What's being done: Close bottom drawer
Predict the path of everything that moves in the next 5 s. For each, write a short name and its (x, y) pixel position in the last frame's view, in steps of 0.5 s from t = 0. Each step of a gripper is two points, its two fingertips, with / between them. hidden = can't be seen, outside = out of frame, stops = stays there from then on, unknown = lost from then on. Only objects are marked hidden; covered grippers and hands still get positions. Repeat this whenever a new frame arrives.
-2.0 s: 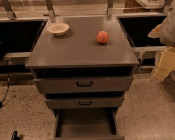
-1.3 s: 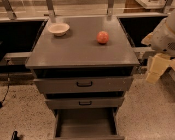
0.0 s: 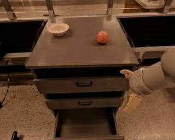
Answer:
robot gripper with yellow fingers: (121, 72)/(125, 111) (122, 89)/(123, 125) (121, 94)/(120, 128) (120, 94)/(118, 126) (118, 95)/(114, 124) (115, 100)/(112, 129) (115, 101)/(111, 129) (112, 106)/(111, 133) (109, 110)/(110, 136) (105, 113)/(108, 139) (101, 116)/(107, 139)

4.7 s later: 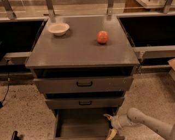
gray drawer with black handle: (86, 126) (86, 126) (86, 126) (86, 126) (86, 126) (86, 125) (86, 124) (86, 123) stops
robot gripper with yellow fingers: (104, 115)/(107, 139) (100, 117)/(106, 139) (99, 120)/(104, 139) (99, 122)/(103, 139) (99, 124)/(102, 139) (100, 121)/(102, 139) (99, 119)/(102, 136) (99, 117)/(101, 133) (100, 117)/(101, 132) (100, 120)/(101, 134) (101, 129)/(101, 136)

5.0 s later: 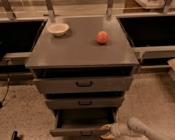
gray drawer with black handle: (86, 122) (86, 122) (86, 122) (86, 122) (86, 121) (86, 121) (86, 120) (86, 119) (86, 114) stops
robot gripper with yellow fingers: (101, 129)/(101, 136) (100, 131)/(100, 136) (99, 132)/(99, 136) (99, 134)/(99, 135) (99, 133)/(99, 135) (98, 132)/(98, 134) (98, 132)/(98, 134) (99, 129)/(99, 135) (103, 120)/(103, 139) (101, 121)/(101, 139) (98, 123)/(97, 135)

